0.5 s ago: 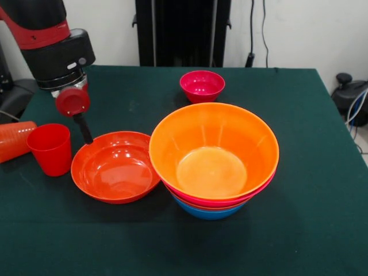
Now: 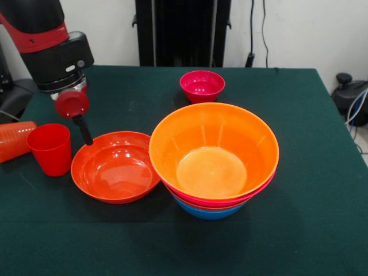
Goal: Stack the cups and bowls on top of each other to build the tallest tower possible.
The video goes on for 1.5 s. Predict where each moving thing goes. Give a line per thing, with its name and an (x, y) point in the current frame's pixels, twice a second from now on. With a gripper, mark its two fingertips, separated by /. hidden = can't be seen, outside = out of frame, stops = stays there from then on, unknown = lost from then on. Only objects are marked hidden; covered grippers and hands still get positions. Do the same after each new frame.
gripper: (90, 143)/(87, 134) (104, 152)/(101, 142) (114, 159)/(113, 157) (105, 162)/(105, 162)

